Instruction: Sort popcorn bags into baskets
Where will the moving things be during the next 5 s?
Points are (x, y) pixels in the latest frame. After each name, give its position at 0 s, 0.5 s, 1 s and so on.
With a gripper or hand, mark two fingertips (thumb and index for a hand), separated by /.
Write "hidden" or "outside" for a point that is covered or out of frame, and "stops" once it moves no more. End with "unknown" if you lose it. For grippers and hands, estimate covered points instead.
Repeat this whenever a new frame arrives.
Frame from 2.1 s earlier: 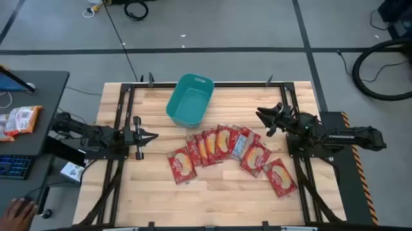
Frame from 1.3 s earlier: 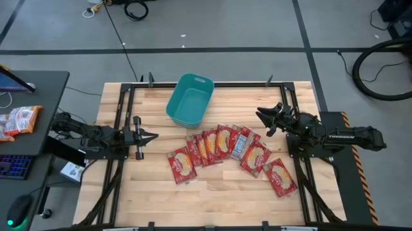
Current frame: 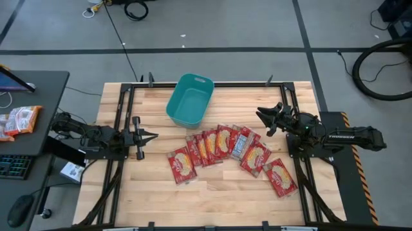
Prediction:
red popcorn bag: (256, 158) (256, 158) (256, 158) (256, 158) (256, 158) (256, 158) (256, 158) (256, 158) (259, 157) (249, 154) (220, 134)
robot's left gripper: (158, 134)/(158, 136) (156, 132)/(156, 133) (150, 127)/(150, 128) (149, 126)/(149, 127) (149, 120)/(149, 123) (152, 121)/(153, 129) stops
robot's right gripper: (256, 111)/(257, 108) (261, 111)/(261, 107) (251, 122)/(251, 117) (242, 133)/(244, 128) (240, 144)/(242, 139) (240, 162)/(244, 155) (240, 171)/(246, 163) (245, 166)/(251, 159) (252, 166)/(252, 165) (239, 157)/(239, 157) (220, 133)/(220, 133)

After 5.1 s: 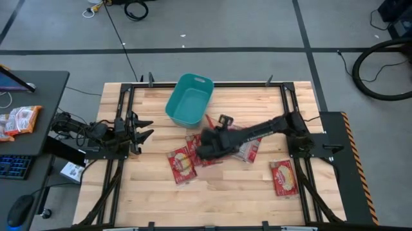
teal plastic basket: (189, 101) (184, 100) (183, 100) (184, 100) (180, 101) (175, 102) (176, 101) (177, 100) stops
red popcorn bag: (214, 129) (205, 117) (185, 104) (198, 87) (183, 102) (184, 97) (190, 94) (186, 102) (183, 104) (181, 107) (181, 108)
robot's right gripper: (216, 128)/(216, 128) (208, 106)/(208, 106) (194, 93)/(194, 93) (193, 87)/(193, 86) (184, 99)/(184, 99) (188, 84)/(188, 84) (184, 97)/(184, 97) (182, 103)/(182, 102) (179, 109)/(180, 108) (184, 111)/(186, 107) (191, 135)/(192, 129)

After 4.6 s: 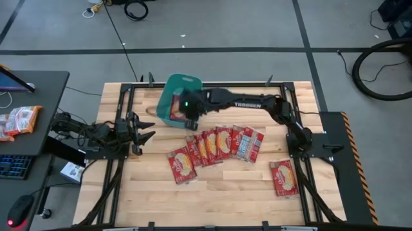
robot's left gripper: (155, 124)/(156, 131) (155, 124)/(156, 131) (154, 123)/(156, 130) (162, 131)/(163, 138) (178, 138)/(179, 145) (191, 144)/(191, 150) (198, 145)/(197, 151) (200, 145)/(198, 151) (205, 148)/(200, 153) (202, 149)/(201, 150) (197, 152)/(197, 152)
robot's right gripper: (187, 116)/(188, 111) (191, 140)/(193, 133) (194, 154)/(197, 146) (210, 149)/(213, 140) (222, 145)/(225, 137) (229, 142)/(232, 135) (234, 139)/(237, 133) (234, 141)/(237, 134) (228, 141)/(231, 134) stops

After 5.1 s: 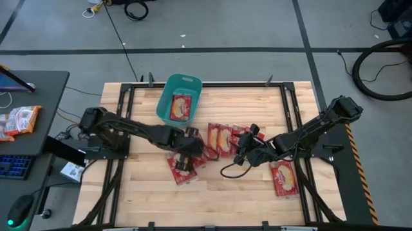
red popcorn bag: (204, 146) (199, 130) (195, 104) (183, 93) (181, 99) (179, 104) stops
robot's left gripper: (196, 150)/(196, 151) (194, 131)/(194, 132) (190, 106)/(191, 106) (179, 96)/(179, 97) (175, 100)/(176, 100) (173, 100)/(174, 101) (179, 98)/(183, 99) (201, 123)/(202, 128) (209, 136)/(208, 141) (215, 138)/(214, 143) (217, 136)/(214, 140)
robot's right gripper: (229, 141)/(233, 135) (230, 141)/(234, 135) (230, 141)/(233, 135) (228, 141)/(231, 134) (229, 152)/(231, 144) (233, 163)/(233, 155) (236, 171)/(236, 163) (236, 169)/(237, 161) (235, 160)/(236, 152) (237, 153)/(239, 146) (238, 150)/(240, 143)

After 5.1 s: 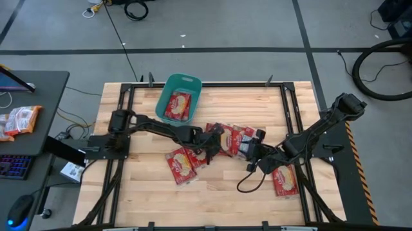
red popcorn bag: (226, 140) (226, 140) (225, 140) (223, 136) (216, 108) (182, 92) (169, 101) (170, 99) (180, 100) stops
robot's left gripper: (218, 137)/(214, 140) (219, 139)/(215, 141) (219, 143)/(217, 144) (219, 139)/(219, 139) (209, 106)/(209, 106) (178, 95)/(178, 95) (168, 96)/(169, 96) (167, 93)/(168, 93) (185, 95)/(187, 97) (204, 114)/(204, 119) (208, 138)/(207, 143)
robot's right gripper: (239, 149)/(241, 142) (238, 147)/(240, 140) (237, 145)/(240, 138) (237, 145)/(240, 138) (239, 135)/(243, 128) stops

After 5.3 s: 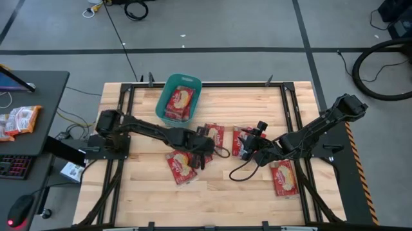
red popcorn bag: (213, 139) (213, 139) (213, 139) (210, 132) (206, 111) (200, 94) (191, 84) (186, 77) (192, 77) (190, 79) (189, 82)
hand on the left: outside outside outside outside outside (149, 228)/(139, 225) (151, 220)/(138, 219) (155, 211)/(139, 213) (161, 220)/(149, 224) (159, 219)/(145, 225) (158, 217)/(143, 225)
robot's left gripper: (207, 145)/(205, 153) (205, 148)/(202, 155) (203, 151)/(203, 151) (206, 133)/(206, 133) (201, 102)/(201, 102) (193, 80)/(193, 80) (186, 65)/(186, 65) (184, 65)/(184, 65) (190, 64)/(190, 64) (184, 66)/(184, 66) (184, 76)/(184, 76)

